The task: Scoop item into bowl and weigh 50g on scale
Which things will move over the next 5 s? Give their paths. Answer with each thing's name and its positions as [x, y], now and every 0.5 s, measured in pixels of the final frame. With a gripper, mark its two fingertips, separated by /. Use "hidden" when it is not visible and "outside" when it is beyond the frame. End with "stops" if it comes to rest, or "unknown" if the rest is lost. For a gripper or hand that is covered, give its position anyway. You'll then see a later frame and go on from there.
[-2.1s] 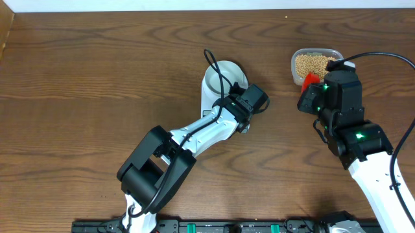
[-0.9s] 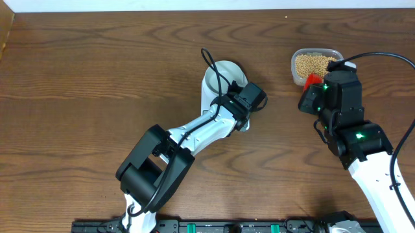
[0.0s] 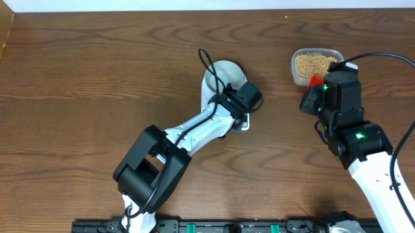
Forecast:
red measuring scoop: [317, 85] [321, 85] [325, 86] [327, 86] [324, 87] [320, 91] [318, 92] [315, 93] [317, 87] [323, 71] [332, 63]
robot's left gripper: [221, 121]/[222, 121] [209, 120]/[210, 120] [159, 110]/[181, 111] [156, 110]/[185, 111] [177, 103]/[202, 116] [169, 95]/[190, 109] [174, 88]/[195, 106] [173, 90]/[194, 108] [173, 90]/[194, 108] [173, 88]/[194, 106] [182, 87]/[201, 107]
robot's right gripper: [316, 87]/[316, 87] [320, 87]/[320, 87] [326, 86]/[326, 86] [326, 87]/[326, 87] [319, 89]/[319, 89] [321, 90]/[321, 90] [323, 90]/[323, 90] [320, 91]/[320, 91] [325, 82]/[325, 82] [330, 61]/[330, 61] [340, 56]/[340, 56]

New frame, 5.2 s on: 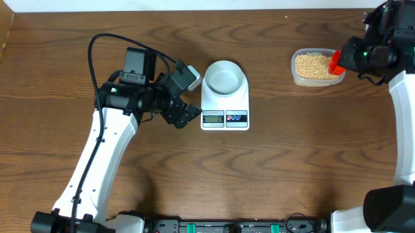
red measuring scoop: [337, 63] [338, 64] [338, 65] [338, 66] [337, 64] [333, 67] [330, 68] [328, 67] [326, 67] [321, 66] [320, 66]
robot's left gripper: [182, 90]/[200, 112] [181, 97]/[199, 121] [181, 91]/[200, 113] stops
robot's right gripper: [344, 56]/[344, 56] [345, 57]/[345, 57] [344, 59]/[344, 59] [345, 58]/[345, 58] [345, 57]/[345, 57] [337, 60]/[337, 60] [340, 55]/[340, 55] [336, 54]/[336, 54] [326, 57]/[326, 57] [322, 58]/[322, 58] [326, 61]/[326, 61]

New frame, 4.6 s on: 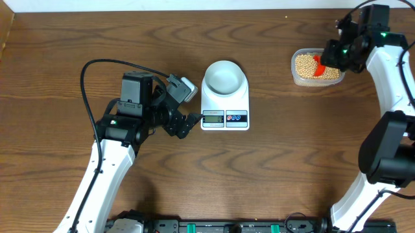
red measuring scoop: [320, 65] [320, 67] [319, 67] [320, 68] [321, 69] [321, 69] [320, 66] [320, 64] [321, 62] [320, 58] [320, 54]
robot's right gripper: [323, 58]/[323, 58] [326, 62]/[326, 62] [322, 67]/[322, 67] [324, 67]/[324, 67] [327, 74]/[327, 74] [327, 71]/[327, 71] [327, 69]/[327, 69] [327, 67]/[327, 67] [330, 66]/[330, 66] [329, 63]/[329, 63] [328, 58]/[328, 58]

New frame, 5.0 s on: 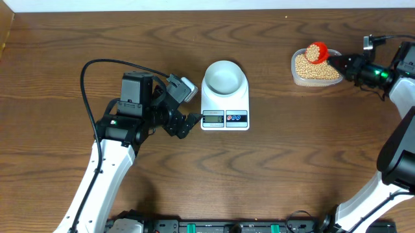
red measuring scoop: [320, 54] [295, 49] [271, 52] [245, 56] [233, 59] [230, 59] [227, 59] [227, 58] [228, 57] [228, 57] [236, 45]
robot's right gripper: [328, 58]/[328, 58] [304, 53]/[304, 53] [280, 56]/[280, 56] [254, 59]/[254, 59] [245, 62]/[245, 62] [239, 64]/[239, 64] [238, 64]/[238, 64] [238, 64]/[238, 64] [239, 63]/[239, 63] [239, 63]/[239, 63] [244, 50]/[244, 50]

